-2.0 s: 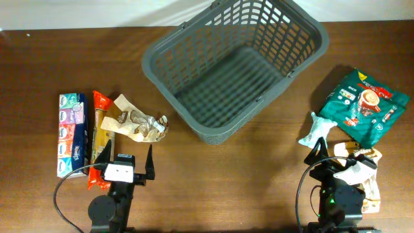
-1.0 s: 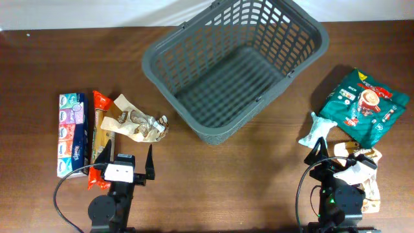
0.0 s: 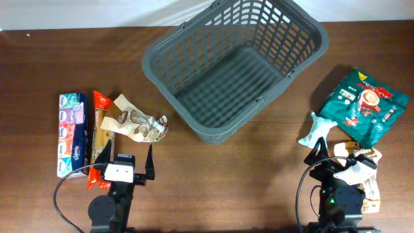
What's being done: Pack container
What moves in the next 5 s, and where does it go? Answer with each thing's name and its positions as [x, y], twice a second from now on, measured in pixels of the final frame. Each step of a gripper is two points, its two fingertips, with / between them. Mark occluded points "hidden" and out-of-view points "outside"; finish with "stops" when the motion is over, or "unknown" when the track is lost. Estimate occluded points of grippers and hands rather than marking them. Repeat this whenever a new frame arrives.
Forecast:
grey plastic basket: [235, 69] [235, 69] [235, 69] [235, 69] [235, 69] [235, 69] [235, 69] [235, 69] [235, 69] [238, 65] [244, 59]
robot's left gripper: [114, 142]/[149, 146] [114, 142]/[149, 146] [115, 134]/[152, 142] [95, 78]/[140, 90] [176, 118]/[176, 118] [240, 174]/[240, 174] [221, 163]/[221, 163] [219, 159]/[219, 159] [225, 154]/[225, 154] [224, 153]/[224, 153] [203, 136]/[203, 136]
robot's right gripper: [322, 139]/[349, 154] [322, 139]/[349, 154] [311, 136]/[340, 140] [326, 126]/[368, 127] [346, 141]/[346, 141] [327, 101]/[327, 101] [326, 64]/[326, 64] [326, 61]/[326, 61] [319, 40]/[319, 40] [302, 60]/[302, 60] [304, 77]/[304, 77]

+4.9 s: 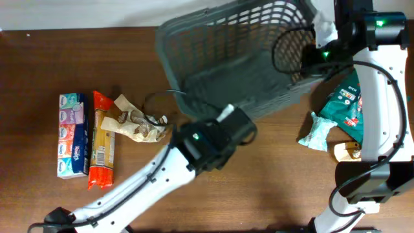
grey plastic basket: [242, 60] [255, 57] stops
green coffee bag: [364, 107] [364, 107] [364, 107] [364, 107] [364, 107] [364, 107] [364, 107] [364, 106] [362, 106] [360, 103] [359, 100]
robot's left gripper: [211, 143]/[211, 143] [191, 119]/[191, 119] [167, 90]/[204, 108] [52, 149]/[107, 142] [23, 167]/[79, 146] stops
robot's right gripper: [303, 73]/[303, 73] [304, 81]/[304, 81] [300, 50]/[338, 48] [343, 82]/[395, 80] [348, 168]/[389, 191] [400, 138]/outside [390, 106]/[413, 128] [378, 117]/[400, 139] [359, 103]/[379, 121] [357, 103]/[375, 123] [360, 116]/[361, 116]

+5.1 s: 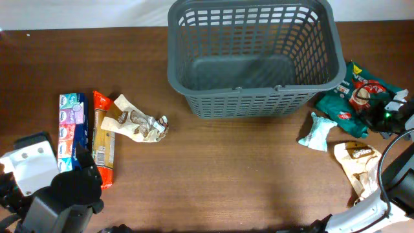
green coffee bag: [359, 100] [382, 100] [327, 120] [327, 120] [327, 120] [327, 120] [327, 120] [328, 118] [349, 111] [360, 86] [319, 38]
small light teal packet: [318, 133] [315, 141] [302, 157] stops
robot's right gripper: [360, 117]/[360, 117] [402, 83]/[402, 83] outside outside [411, 140]/outside [341, 144]/[360, 167] [331, 129]/[353, 146] [332, 124]/[348, 138] [341, 131]/[342, 132] outside [388, 14]/[388, 14]

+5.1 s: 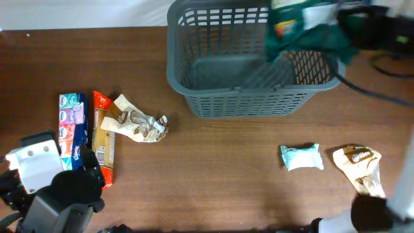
green coffee bag: [310, 28] [273, 65] [265, 72] stops
robot's left gripper: [26, 164]/[83, 147] [26, 164]/[83, 148] [26, 165]/[83, 149] [26, 165]/[83, 149] [22, 165]/[80, 148] [12, 165]/[71, 146] [11, 165]/[71, 146] [8, 165]/[68, 145] stops
robot's right gripper: [335, 17]/[335, 17] [266, 58]/[295, 54] [360, 27]/[410, 35] outside [379, 170]/[403, 203] [362, 149]/[395, 168] [333, 190]/[365, 189] [344, 180]/[381, 178] [354, 182]/[389, 175] [366, 175]/[401, 170] [348, 170]/[377, 169]

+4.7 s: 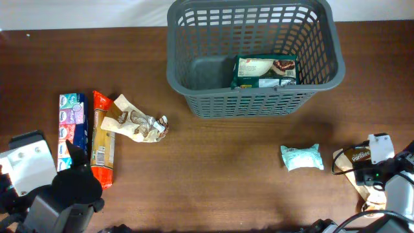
grey plastic basket: [256, 57] [256, 57] [256, 57] [256, 57] [256, 57] [256, 57] [253, 56] [248, 55] stops
green coffee bag: [265, 72] [265, 72] [265, 72] [265, 72] [265, 72] [265, 73] [263, 72] [259, 70] stops
tan and brown snack pouch: [362, 177] [368, 167] [397, 116] [366, 47] [283, 43] [224, 69] [207, 72] [205, 71] stops
robot's left gripper: [7, 165]/[67, 144] [7, 164]/[67, 145] [7, 164]/[67, 144] [8, 163]/[68, 142] [12, 164]/[71, 146] [17, 164]/[75, 147] [19, 163]/[77, 147] [30, 161]/[86, 146] stops
robot's right gripper: [357, 170]/[388, 166] [351, 171]/[369, 170] [379, 125]/[379, 125] outside [266, 44]/[273, 41] [301, 26]/[324, 29] [365, 123]/[391, 152] [317, 124]/[328, 153] [301, 126]/[317, 152] [304, 143]/[310, 159] [307, 152]/[307, 153]

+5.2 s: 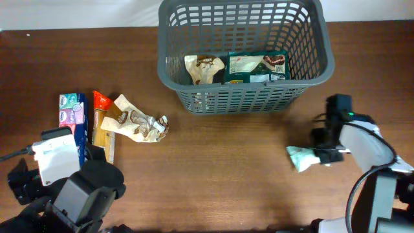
small light teal packet: [308, 157] [356, 116] [355, 14] [282, 61] [252, 80] stops
multicolour tissue multipack: [72, 135] [72, 135] [72, 135] [72, 135] [72, 135] [72, 135] [72, 135] [72, 135] [72, 135] [64, 96] [131, 40]
robot's left gripper: [30, 161]/[86, 146] [31, 160]/[86, 145] [32, 158]/[87, 143] [36, 158]/[91, 143] [51, 159]/[100, 144] [55, 138]/[93, 118] [51, 127]/[86, 115] [56, 132]/[89, 127] [67, 138]/[95, 135] [75, 128]/[81, 127] outside
robot's right gripper: [318, 153]/[318, 154] [372, 96]/[372, 96] outside [248, 66]/[277, 60] [329, 46]/[379, 51] outside [388, 133]/outside stops

